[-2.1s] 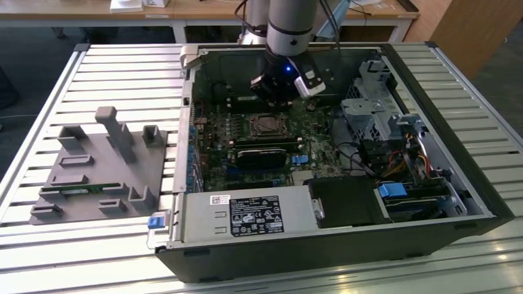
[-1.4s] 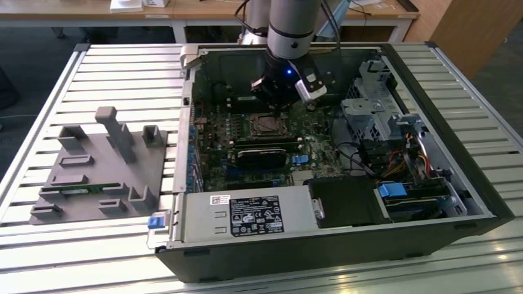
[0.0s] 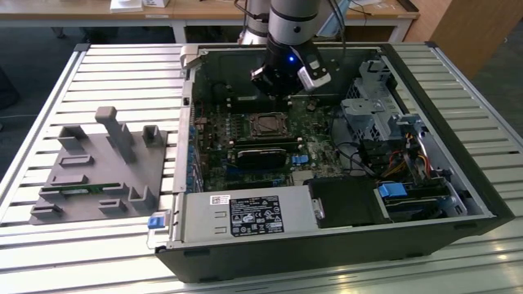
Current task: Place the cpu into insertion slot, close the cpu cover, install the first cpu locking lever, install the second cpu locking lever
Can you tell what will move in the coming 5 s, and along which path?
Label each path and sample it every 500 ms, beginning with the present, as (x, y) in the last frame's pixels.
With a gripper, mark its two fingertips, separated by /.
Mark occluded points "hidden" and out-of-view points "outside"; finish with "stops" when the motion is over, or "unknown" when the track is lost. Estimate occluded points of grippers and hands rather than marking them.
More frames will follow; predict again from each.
gripper: (276, 110)/(276, 110) (277, 112)/(276, 112) (277, 116)/(277, 116) (278, 121)/(278, 121) (279, 123)/(278, 123) (279, 126)/(279, 126) (278, 129)/(278, 129) (273, 131)/(273, 131) (267, 132)/(267, 132) (264, 134)/(264, 134) (263, 137)/(263, 137)

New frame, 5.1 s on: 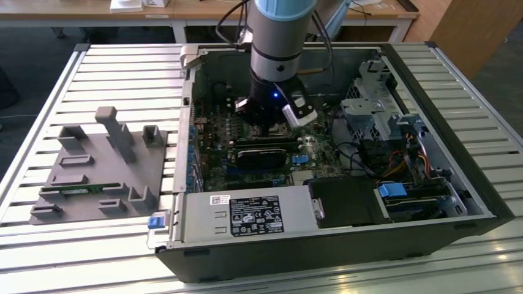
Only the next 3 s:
gripper: (263, 137)/(263, 137) (263, 138)/(263, 138) (259, 138)/(258, 138) (256, 138)/(255, 138) stops

